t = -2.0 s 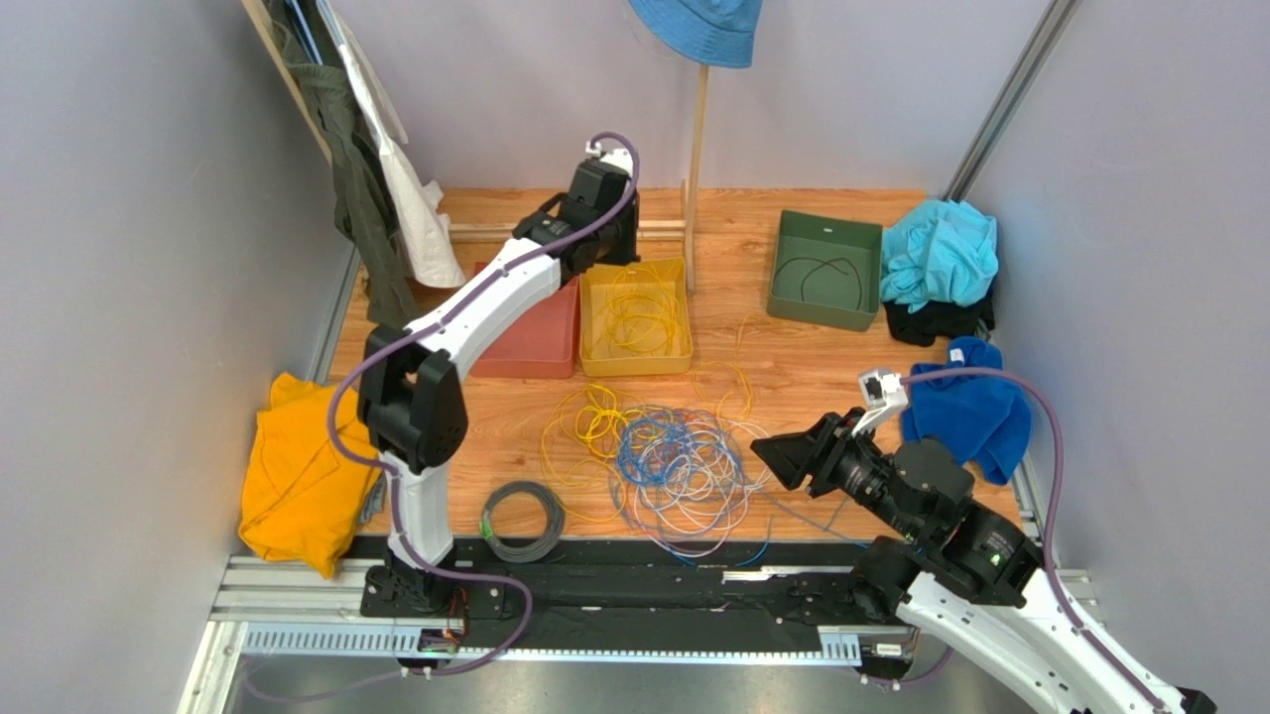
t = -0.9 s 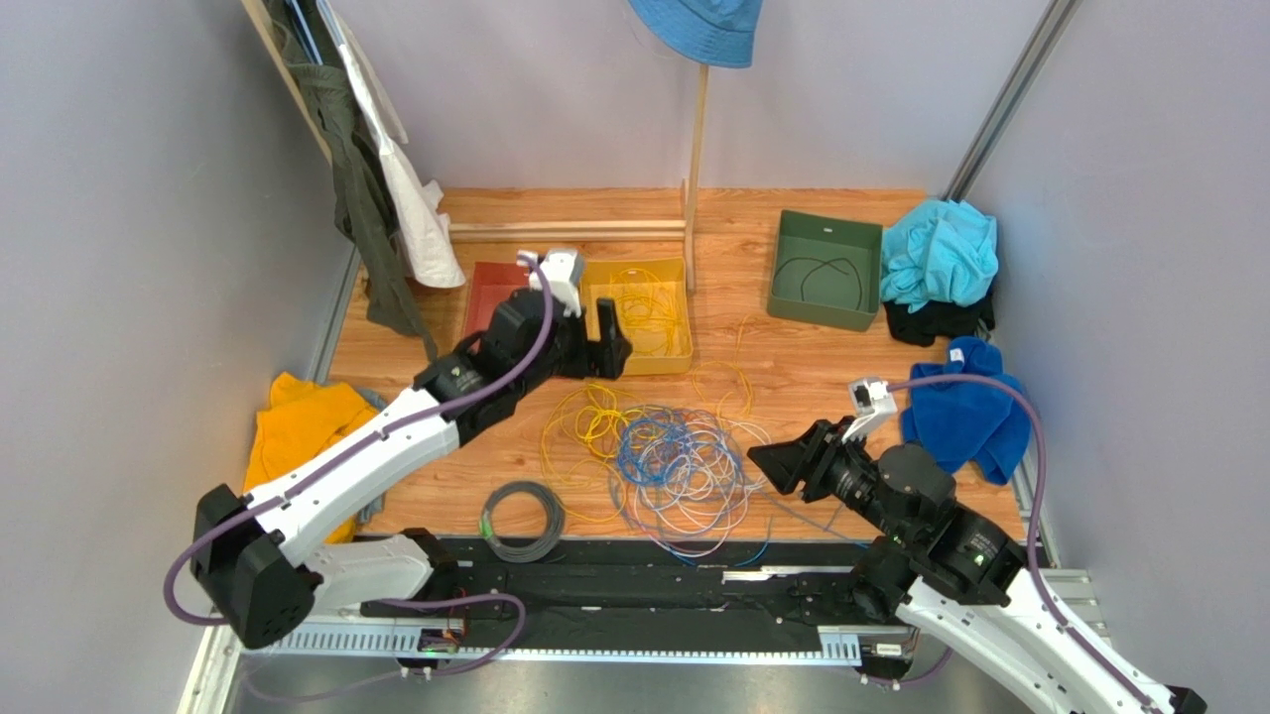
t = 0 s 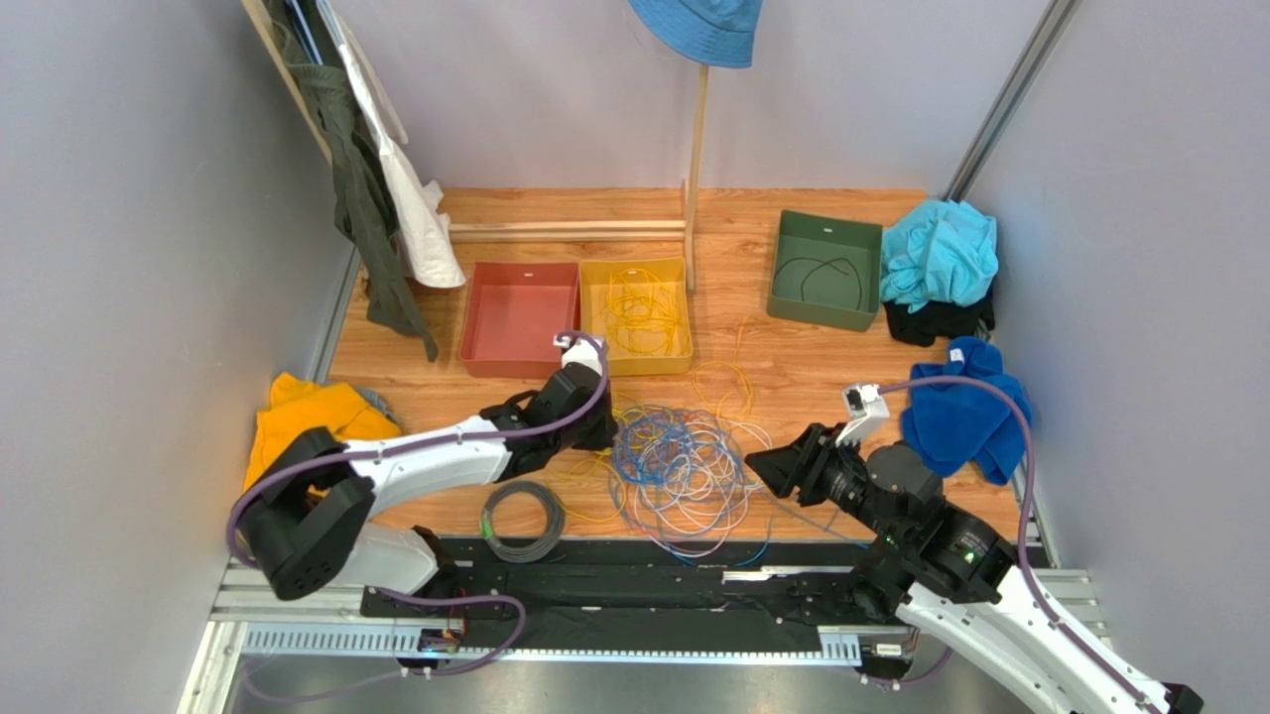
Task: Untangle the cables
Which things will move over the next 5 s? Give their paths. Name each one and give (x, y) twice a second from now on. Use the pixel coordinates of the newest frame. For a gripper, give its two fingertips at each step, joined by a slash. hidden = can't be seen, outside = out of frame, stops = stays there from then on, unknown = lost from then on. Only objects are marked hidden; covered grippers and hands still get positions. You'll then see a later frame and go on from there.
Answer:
long yellow cable: (601, 422) (581, 358) (576, 385) (565, 423) (538, 350) (501, 324) (607, 310) (616, 329) (737, 341) (716, 317) (646, 260)
coiled yellow cable: (603, 430) (614, 457) (606, 469) stops
robot's left gripper: (617, 426)/(617, 426) (596, 315)/(596, 315) (593, 393)/(593, 393) (568, 399)/(568, 399) (564, 330)/(564, 330) (552, 257)/(552, 257) (620, 291)/(620, 291) (635, 303)/(635, 303) (591, 368)/(611, 376) (562, 425)/(614, 435) (542, 460)/(586, 461)
robot's right gripper: (745, 459)/(760, 460) (740, 462)/(755, 463) (736, 476)/(753, 478) (732, 479)/(751, 482) (727, 454)/(745, 457) (720, 437)/(739, 437) (668, 403)/(690, 388) (642, 383)/(649, 379) (771, 309)/(771, 309) (753, 257)/(753, 257) (668, 205)/(668, 205)

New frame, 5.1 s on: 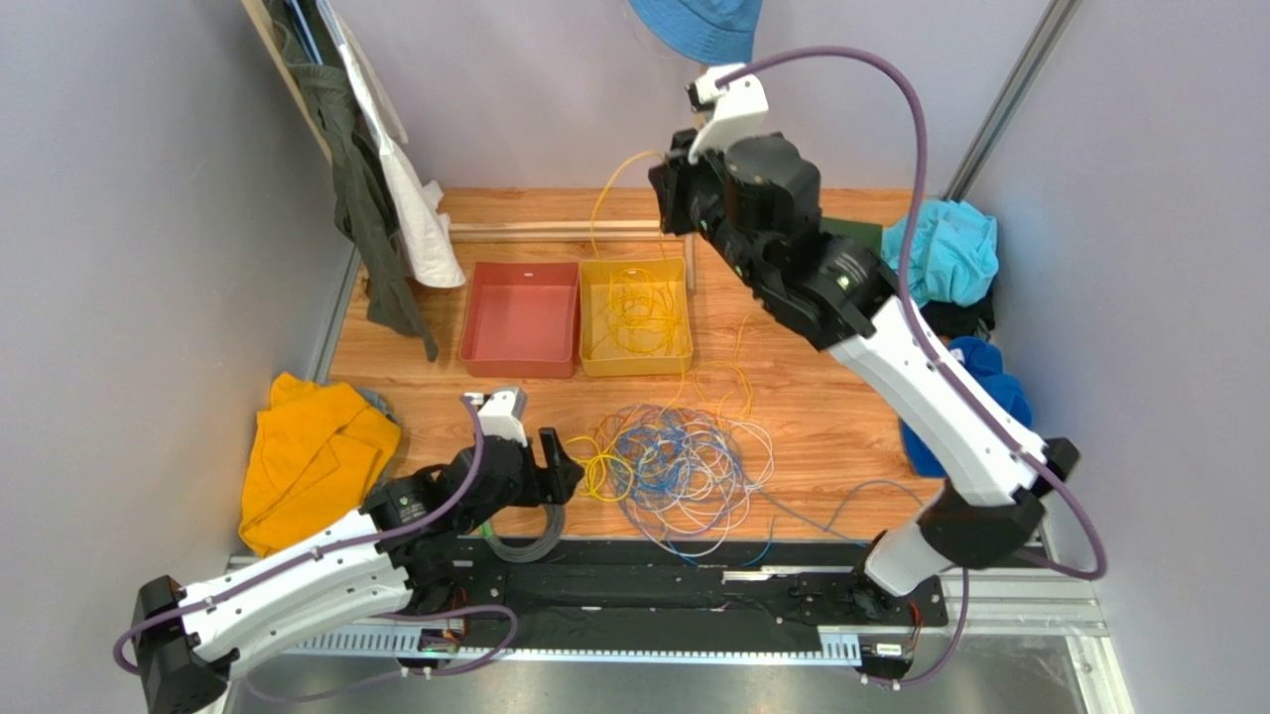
long yellow cable: (625, 242) (607, 214) (613, 230) (620, 279) (623, 312) stops
robot's left gripper: (539, 468)/(582, 468) (541, 477)/(582, 477) (547, 477)/(587, 476) (549, 478)/(590, 478) (548, 476)/(587, 476) (544, 480)/(583, 479) (522, 451)/(563, 450) (507, 447)/(549, 446) (510, 454)/(552, 453) stops
robot's right gripper: (656, 171)/(656, 171) (650, 120)/(650, 120) (647, 122)/(647, 122) (656, 204)/(656, 204) (641, 299)/(641, 299) (638, 303)/(668, 302) (663, 294)/(679, 293) (630, 298)/(642, 296) (586, 330)/(605, 327) (598, 332)/(614, 328) (635, 324)/(635, 324)

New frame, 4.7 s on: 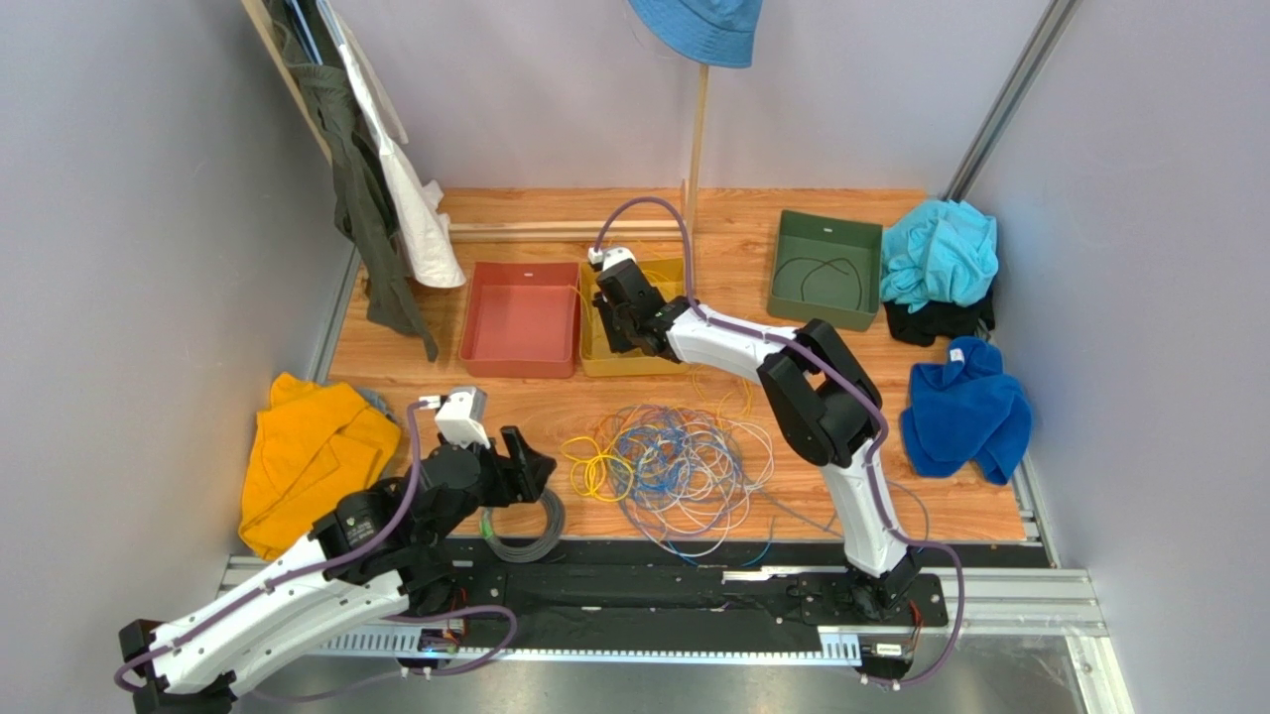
blue cable: (657, 456) (657, 456) (657, 456) (657, 456) (657, 456) (657, 456) (657, 456) (657, 456) (657, 456) (657, 456) (661, 403)
blue cable: (653, 462) (653, 462) (653, 462) (653, 462) (653, 462) (653, 462) (653, 462) (653, 462) (653, 462) (653, 462) (652, 428)
robot's left gripper: (513, 460)/(555, 459) (514, 461)/(555, 460) (516, 462)/(557, 461) (520, 462)/(561, 461) (527, 461)/(570, 461) (532, 461)/(574, 461) (540, 460)/(581, 460) (616, 482)/(646, 489) (649, 472)/(681, 481) (660, 474)/(691, 484) (667, 447)/(667, 447)
robot's right gripper: (614, 336)/(618, 335) (638, 327)/(648, 325) (623, 266)/(651, 264) (682, 287)/(706, 299) (661, 282)/(680, 293) (672, 275)/(691, 286) (703, 310)/(722, 319) (738, 372)/(758, 376) (745, 396)/(765, 400) (748, 400)/(770, 404) (754, 407)/(774, 410)

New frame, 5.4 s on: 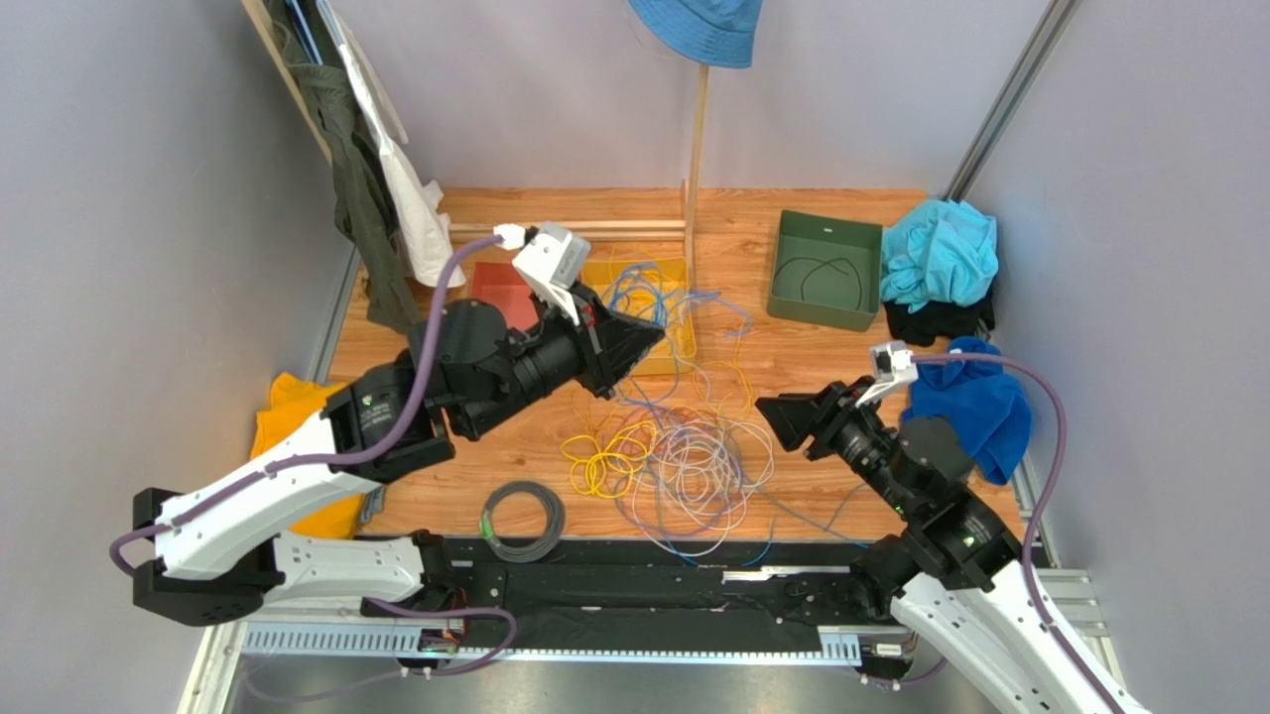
blue cable: (669, 317) (673, 366) (679, 385) (686, 394) (712, 396) (739, 390) (727, 386) (714, 389) (649, 340) (564, 289) (511, 281)
blue cable: (651, 373) (651, 420) (650, 436) (650, 444) (651, 460) (651, 478) stops
robot's left gripper: (663, 330)/(663, 330) (669, 377)/(669, 377) (681, 395)/(681, 395) (685, 400)/(685, 400) (634, 401)/(685, 429) (607, 399)/(656, 429) (672, 394)/(710, 444) (711, 358)/(751, 414) (718, 372)/(718, 372) (570, 249)/(570, 249) (524, 208)/(524, 208)
robot's right gripper: (756, 402)/(773, 400) (750, 407)/(761, 398) (726, 396)/(735, 388) (718, 383)/(733, 379) (771, 354)/(771, 354) (775, 335)/(775, 335) (752, 341)/(752, 341) (739, 349)/(739, 349) (743, 362)/(751, 358) (756, 384)/(781, 375) (744, 391)/(773, 383)

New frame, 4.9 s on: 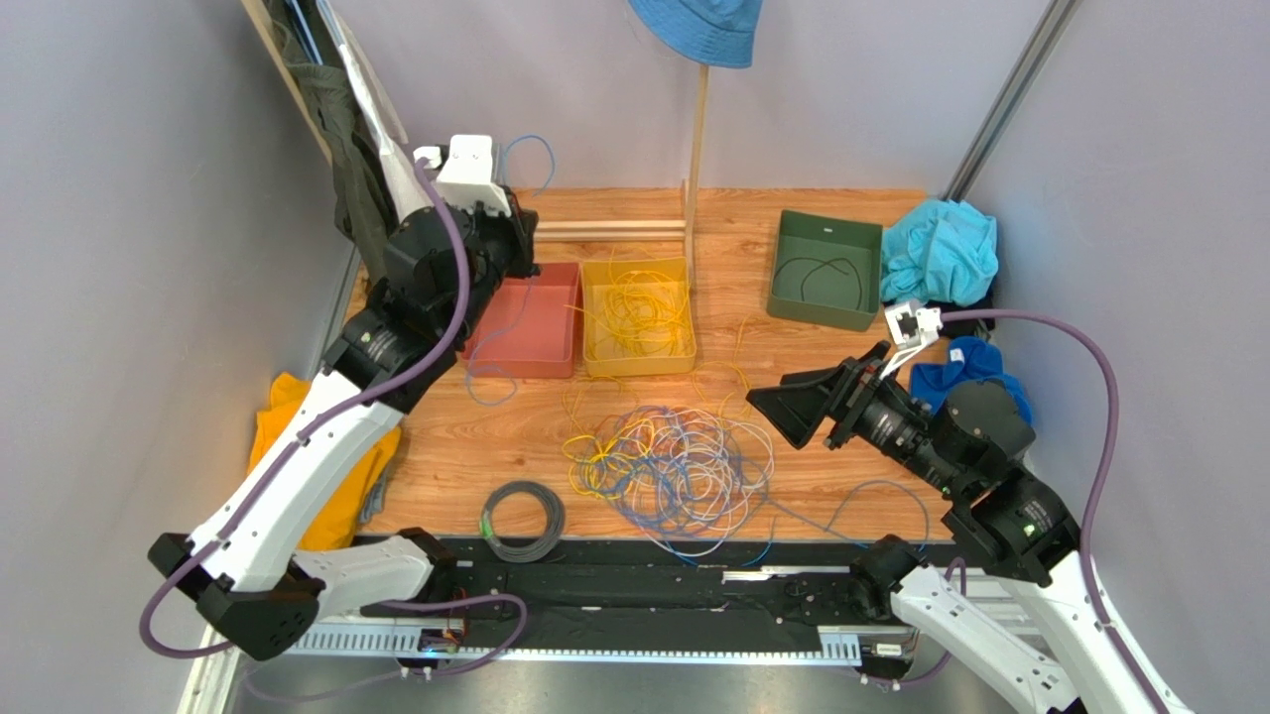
blue cable: (508, 286) (520, 268) (520, 250) (538, 279) (536, 336) stops
robot's left gripper: (532, 213)/(532, 213) (516, 197)/(516, 197) (517, 171)/(517, 171) (520, 208)/(520, 208) (528, 299)/(528, 299) (488, 321)/(541, 308) (544, 327)/(600, 329) (614, 448)/(665, 469) (615, 457)/(665, 469) (623, 446)/(658, 452) (635, 441)/(635, 441)
robot's right gripper: (747, 391)/(776, 383) (739, 399)/(768, 390) (729, 416)/(758, 412) (732, 419)/(759, 414) (733, 426)/(759, 422) (735, 427)/(759, 423) (736, 433)/(763, 432) (739, 451)/(765, 453) stops

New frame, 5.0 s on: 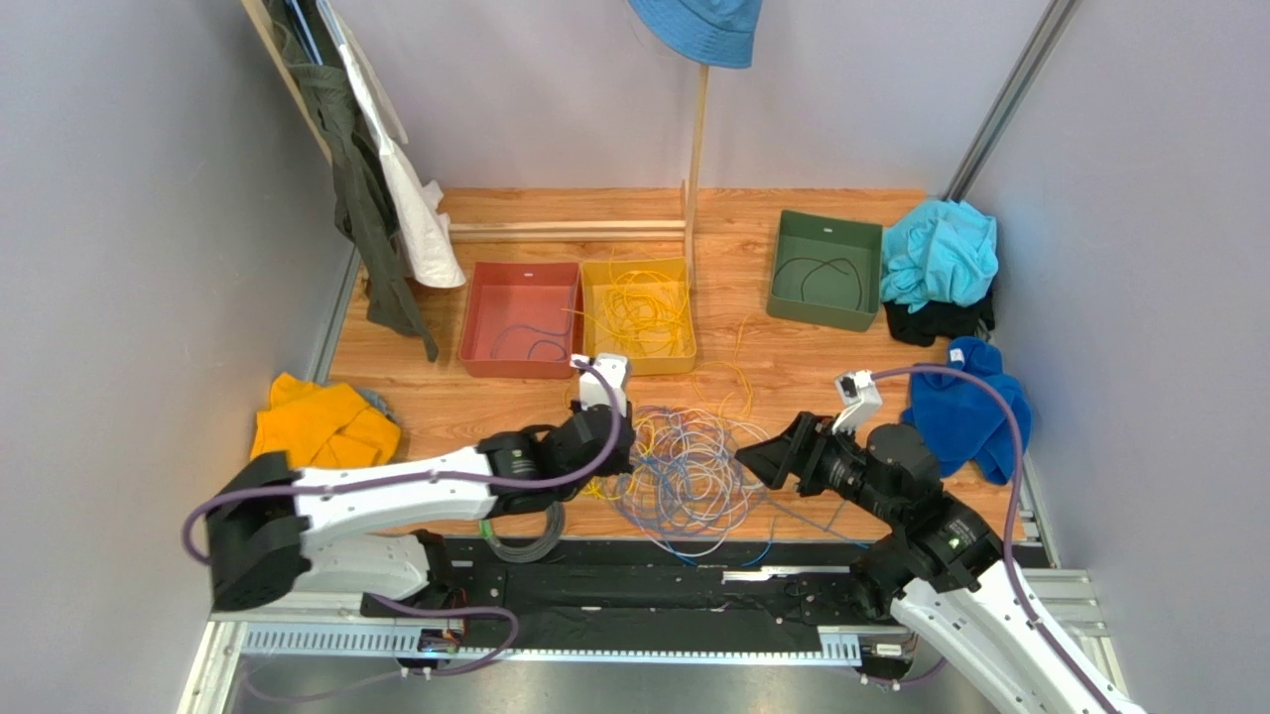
blue cable: (643, 464) (576, 376) (563, 331) (603, 339) (637, 354) (646, 360) (638, 373) (627, 352) (603, 305) (554, 319) (504, 341)
robot's left gripper: (634, 433)/(634, 433) (593, 288)/(593, 288) (569, 222)/(569, 222) (631, 281)/(631, 281) (675, 303)/(675, 303) (682, 318)/(682, 318) (676, 333)/(676, 333) (634, 314)/(634, 314) (525, 234)/(525, 234) (516, 212)/(516, 212) (523, 193)/(523, 193)
robot's right gripper: (736, 453)/(762, 456) (737, 454)/(761, 456) (728, 448)/(751, 450) (699, 382)/(711, 374) (632, 390)/(652, 381) (631, 371)/(656, 367) (633, 367)/(658, 362) (668, 365)/(671, 365) (705, 386)/(716, 387) (704, 389)/(732, 389) (745, 402)/(770, 399)

